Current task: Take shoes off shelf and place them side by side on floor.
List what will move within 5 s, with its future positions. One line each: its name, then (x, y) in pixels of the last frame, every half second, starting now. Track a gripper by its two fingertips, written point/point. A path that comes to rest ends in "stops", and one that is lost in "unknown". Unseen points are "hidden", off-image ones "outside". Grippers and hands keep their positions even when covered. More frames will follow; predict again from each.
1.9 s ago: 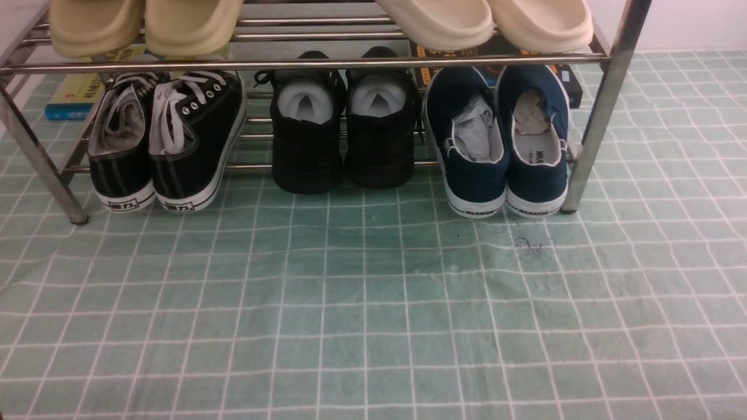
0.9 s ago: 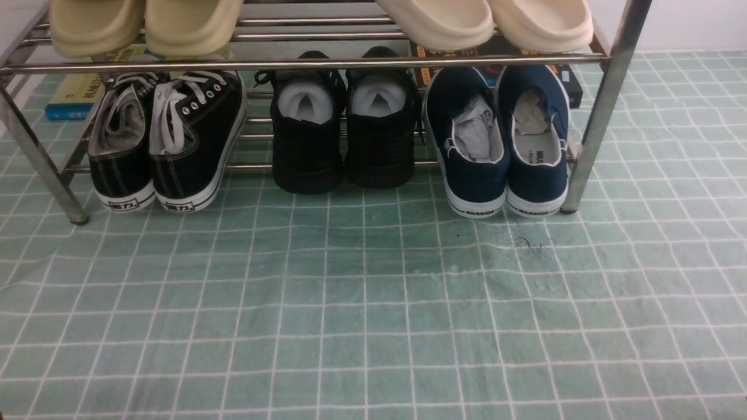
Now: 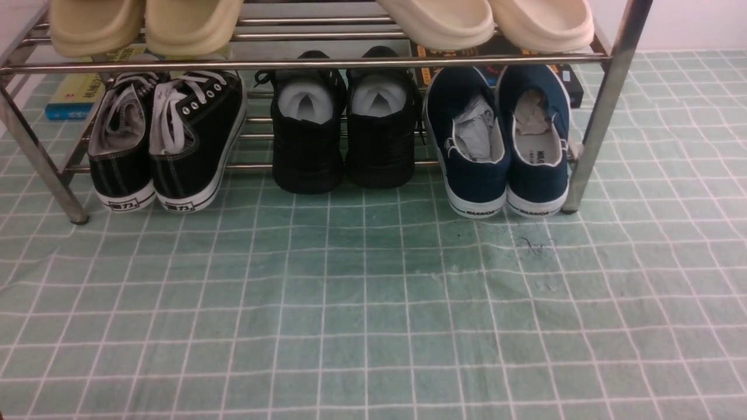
navy slip-on shoe: (467, 141) (467, 141) (467, 141) (467, 141) (467, 141) (477, 141) (481, 136) (476, 141) (510, 156) (475, 275) (444, 277)
robot's right gripper: outside (637, 277)/(642, 275) (475, 208)/(499, 195) (429, 151)/(458, 140) (439, 172)/(464, 160) (456, 170)/(459, 168) (469, 162)/(473, 160) (443, 148)/(447, 146) (488, 164)/(492, 162) (446, 309)/(450, 307) (430, 286)/(434, 284)

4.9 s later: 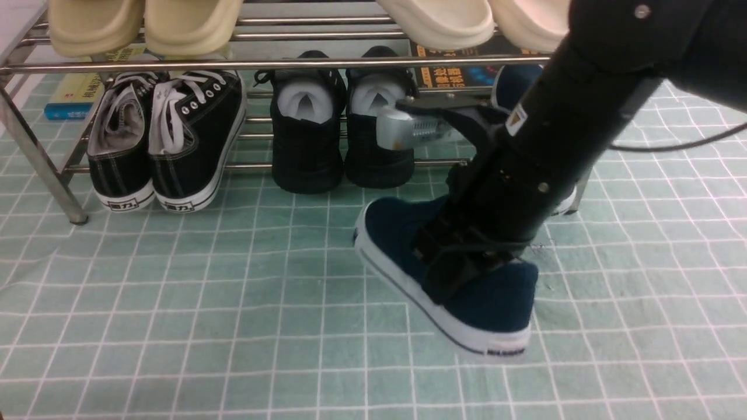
navy slip-on shoe: (447, 275) (431, 286) (404, 286) (386, 297) (371, 306) stops
navy slip-on shoe: (539, 140) (539, 140) (539, 140) (539, 140) (539, 140) (539, 140) (539, 140) (539, 140) (540, 141) (534, 166) (517, 229)
robot's right gripper: (429, 296)/(433, 294) (404, 309)/(408, 307) (366, 304)/(371, 303) (330, 326)/(338, 325) (313, 304)/(355, 295) (408, 154)/(416, 152) (517, 171)/(517, 171) (504, 143)/(527, 137) (494, 147)/(521, 139) (523, 158)/(527, 157) (487, 182)/(491, 181)

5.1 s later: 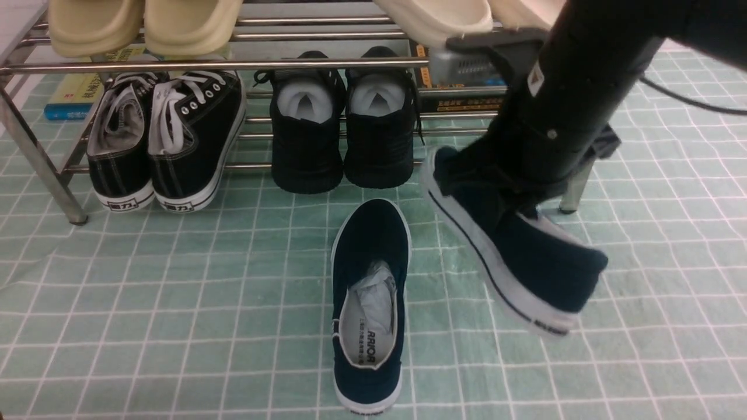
navy slip-on shoe: (514, 241) (500, 283) (466, 277) (450, 284) stops
robot's right gripper: (488, 217)/(492, 216) (485, 266)/(489, 265) (433, 279)/(437, 279) (413, 298)/(421, 298) (448, 220)/(479, 213) (658, 85)/(658, 85) (686, 308)/(686, 308) (631, 340)/(632, 340) (633, 357)/(634, 355) (701, 360)/(704, 358) outside

